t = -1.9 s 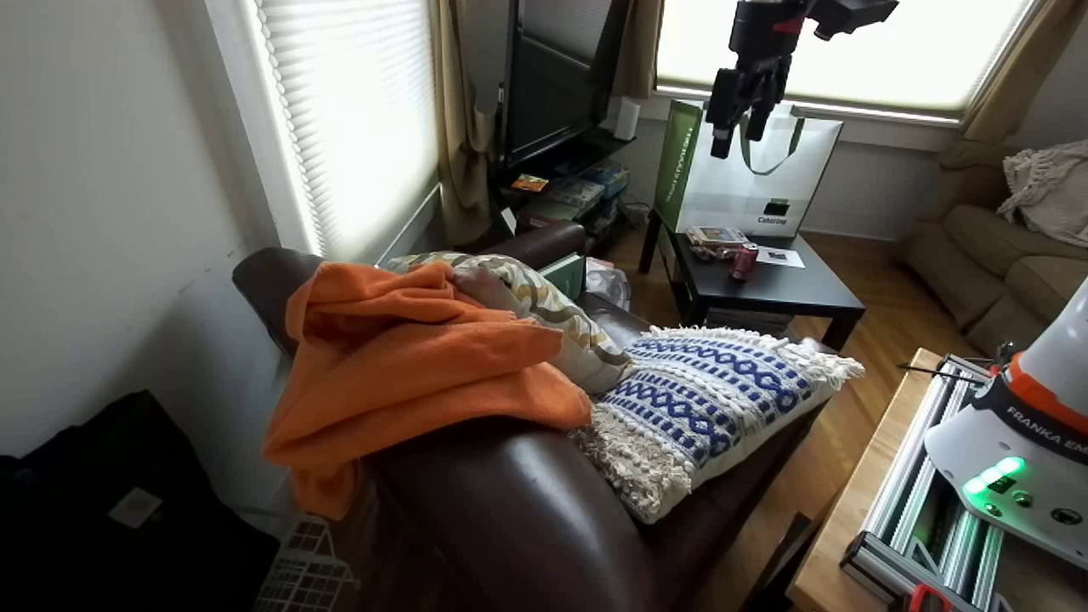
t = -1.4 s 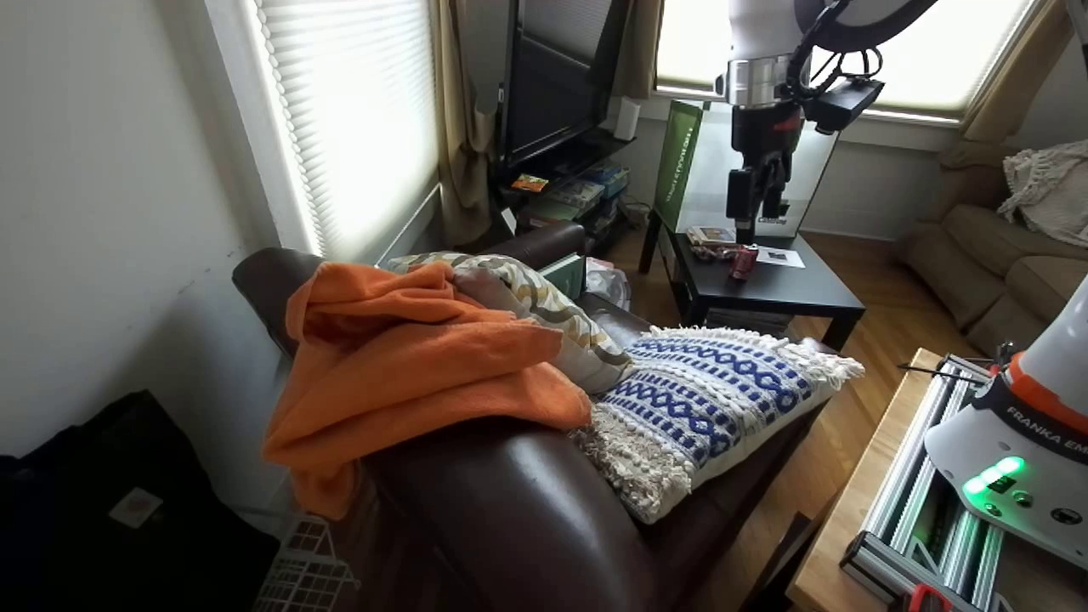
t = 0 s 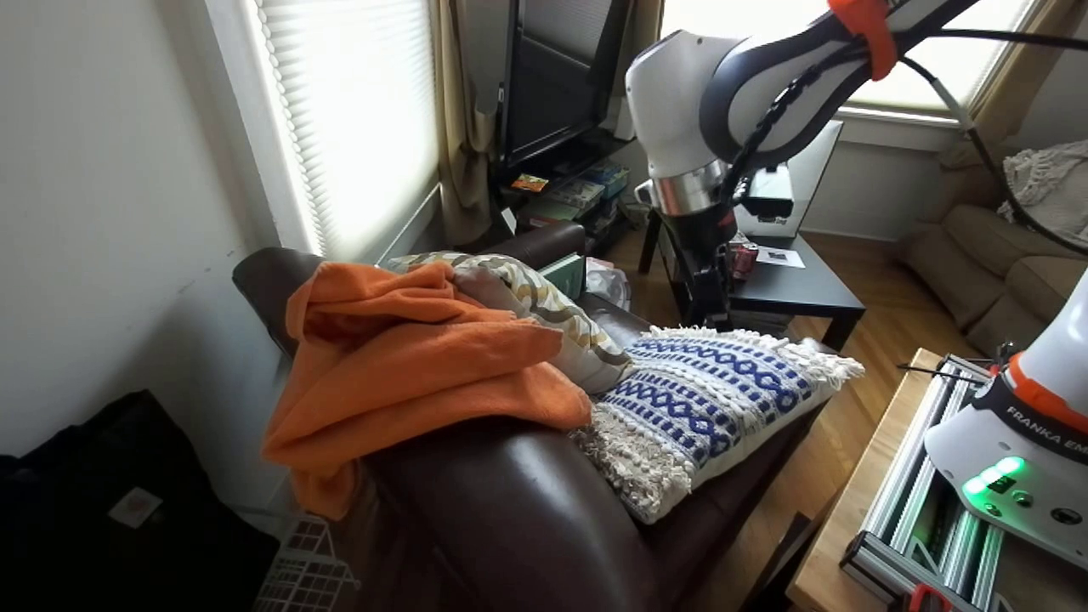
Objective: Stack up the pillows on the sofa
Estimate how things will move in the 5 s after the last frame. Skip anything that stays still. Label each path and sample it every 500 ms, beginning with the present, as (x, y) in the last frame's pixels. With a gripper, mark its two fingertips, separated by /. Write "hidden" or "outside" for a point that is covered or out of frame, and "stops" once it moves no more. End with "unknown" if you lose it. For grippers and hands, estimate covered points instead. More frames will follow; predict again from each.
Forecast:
blue and white fringed pillow: (700, 411) (700, 411) (700, 411) (700, 411) (700, 411) (700, 411) (700, 411) (700, 410) (700, 406) (706, 392) (717, 379)
gripper: (727, 292)/(726, 328) (710, 340)/(721, 380) (707, 352)/(723, 394) (693, 415)/(724, 466) (673, 419)/(710, 467) (659, 428)/(695, 474) (650, 439)/(682, 486) (657, 441)/(676, 474) (665, 438)/(670, 452) (695, 395)/(696, 406) (719, 357)/(718, 367)

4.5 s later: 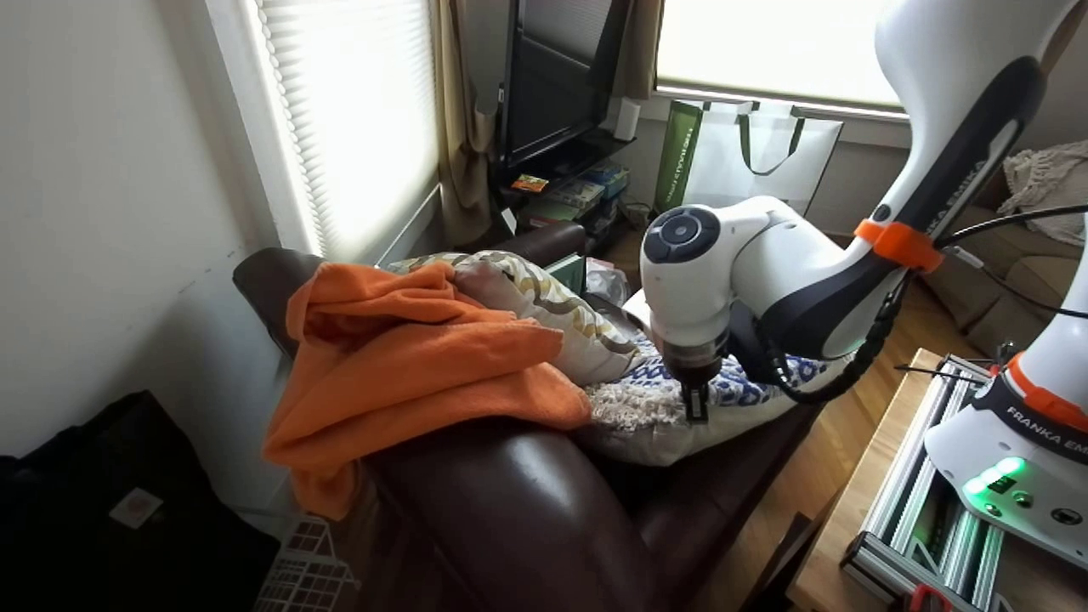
blue and white fringed pillow: (705, 393) (717, 380) (716, 364) (714, 327) (711, 306) (700, 331) (698, 339) stops
gripper: (693, 398)/(694, 409) (718, 358)/(717, 368) (700, 334)/(698, 344) (708, 230)/(704, 240) (715, 213)/(709, 223) (805, 37)/(793, 46) (846, 11)/(803, 40) (773, 82)/(743, 114) (721, 214)/(711, 250) (711, 228)/(717, 261) (732, 230)/(766, 255)

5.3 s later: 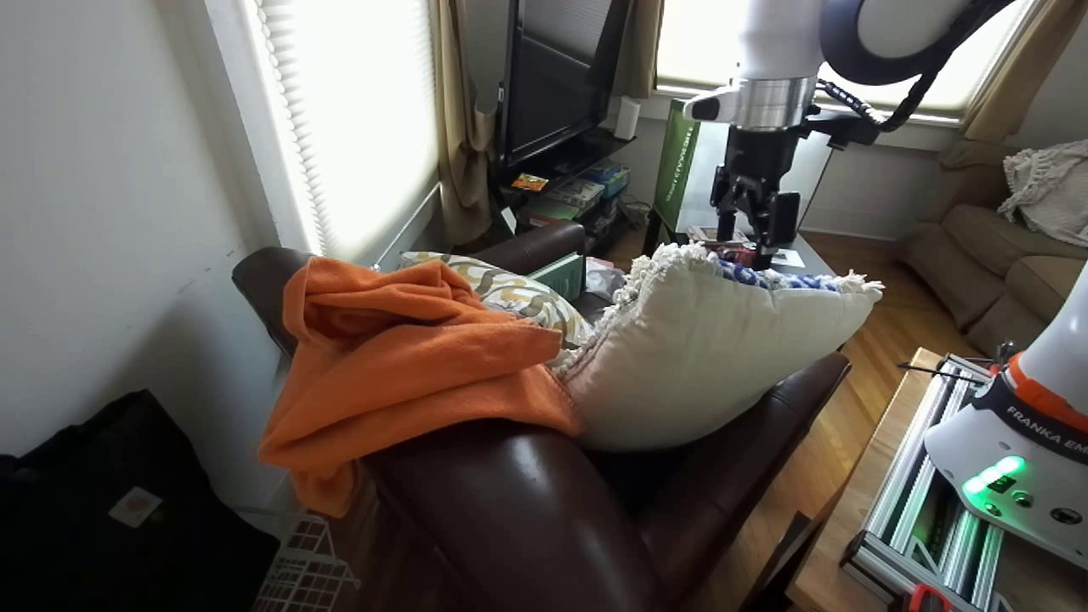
blue and white fringed pillow: (700, 343) (701, 351) (706, 368) (707, 371) (707, 370) (704, 369) (702, 367) (705, 367) (718, 351) (733, 298) (740, 261)
gripper: (724, 241)/(758, 268) (682, 274)/(719, 301) (664, 272)/(701, 303) (696, 272)/(738, 302) (692, 302)/(719, 339) (672, 326)/(694, 361) (665, 317)/(672, 333) (663, 333)/(665, 337) (676, 304)/(680, 308) (704, 211)/(707, 215) (753, 135)/(756, 137)

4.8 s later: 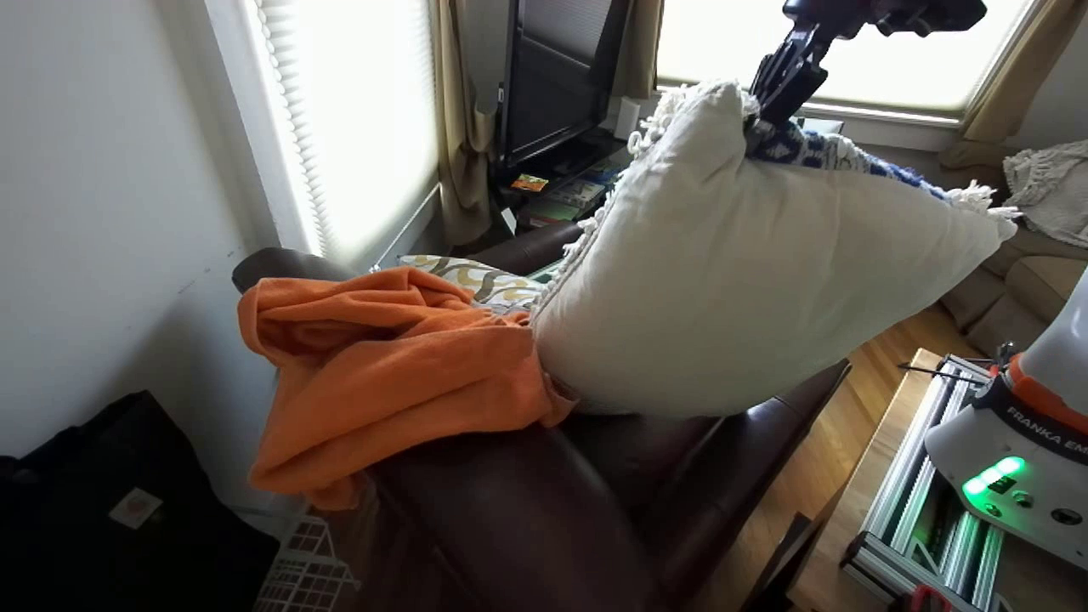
blue and white fringed pillow: (743, 262) (737, 259) (776, 181) (843, 145) (848, 171) (828, 180) (754, 197) (696, 201) (711, 229) (676, 261) (638, 270)
gripper: (739, 150)/(742, 153) (743, 147)/(745, 150) (807, 66)/(807, 66) outside (876, 26)/(874, 25) (834, 65)/(831, 63) (762, 89)/(759, 88) (709, 107)/(705, 106) (710, 140)/(706, 139) (675, 168)/(671, 166) (624, 185)/(620, 183)

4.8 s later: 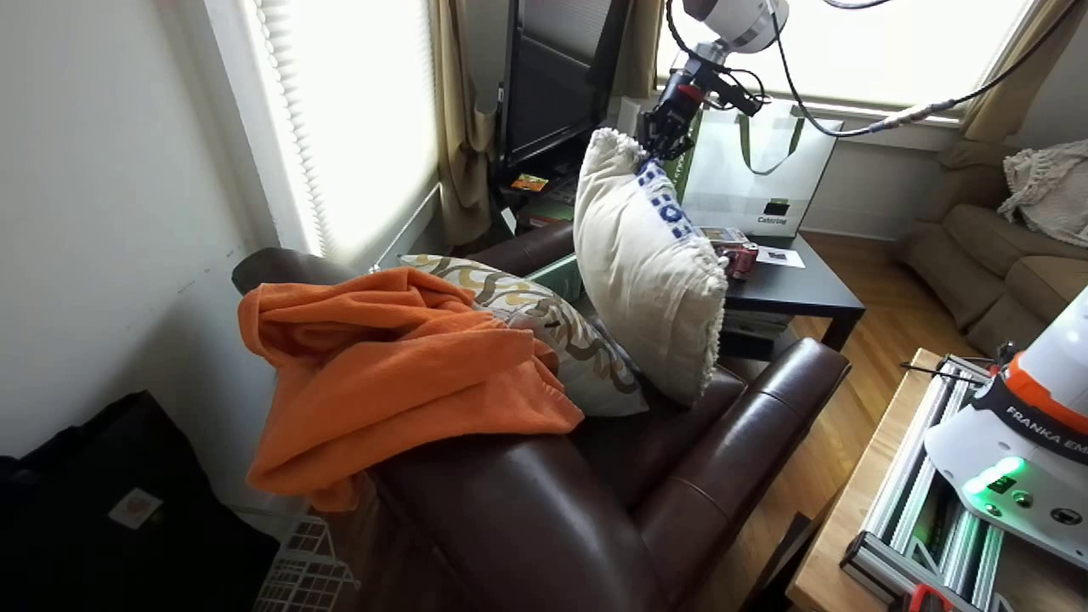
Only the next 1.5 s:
blue and white fringed pillow: (648, 265) (624, 276) (614, 269) (607, 283)
gripper: (647, 177)/(643, 174) (601, 190)/(597, 188) (589, 184)/(584, 183) (576, 197)/(567, 195)

